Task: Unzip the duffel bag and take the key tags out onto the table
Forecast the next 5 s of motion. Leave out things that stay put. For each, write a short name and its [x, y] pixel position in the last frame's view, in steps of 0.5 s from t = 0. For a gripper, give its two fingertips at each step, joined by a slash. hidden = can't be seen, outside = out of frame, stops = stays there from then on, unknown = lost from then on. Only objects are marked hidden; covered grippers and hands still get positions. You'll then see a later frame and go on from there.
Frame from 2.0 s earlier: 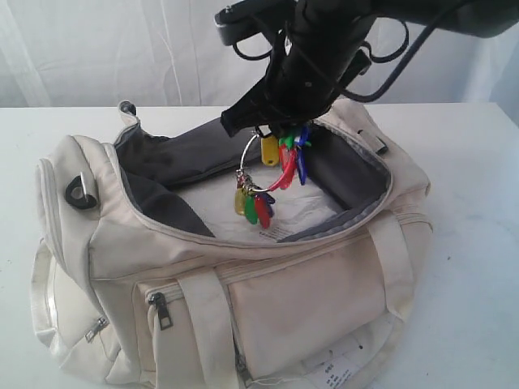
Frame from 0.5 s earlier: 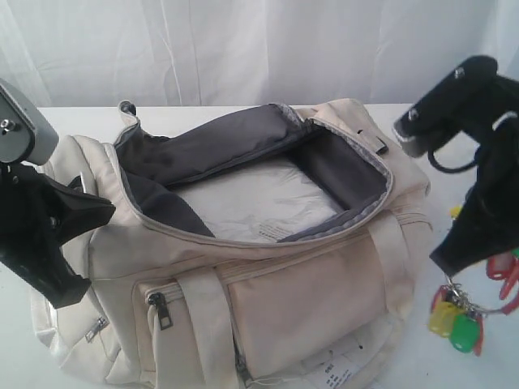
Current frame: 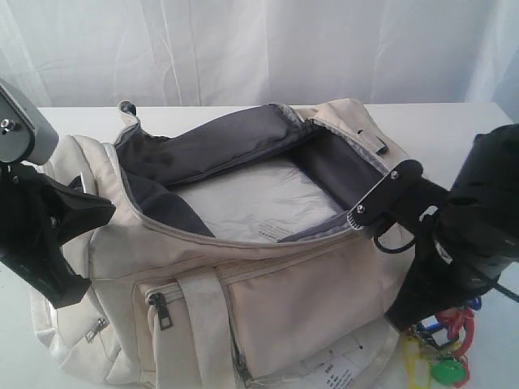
ring of colorful key tags: [441, 344] [422, 350] [428, 345] [434, 340] stops
robot's left gripper: [108, 209]/[111, 211] [108, 209]/[111, 211] [109, 208]/[111, 210] [109, 208]/[111, 210] [109, 207]/[111, 210] [109, 224]/[111, 226] [108, 224]/[111, 227] [102, 221]/[105, 223] outside outside outside
robot's right gripper: [436, 286]/[444, 278] [432, 313]/[435, 309] [419, 310]/[430, 297] [438, 300]/[452, 286] [469, 234]/[469, 234] [472, 231]/[472, 231] [513, 202]/[513, 202] outside outside outside outside

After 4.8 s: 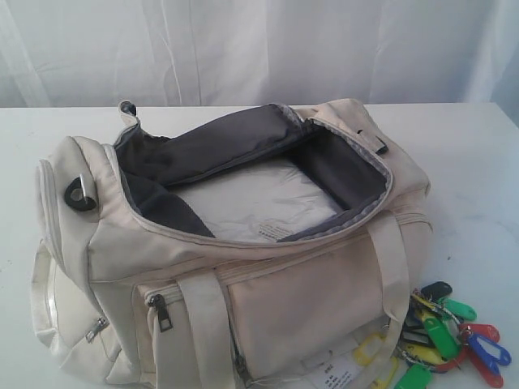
robot's right gripper: outside outside outside outside outside outside outside [280, 11]/[280, 11] outside outside outside

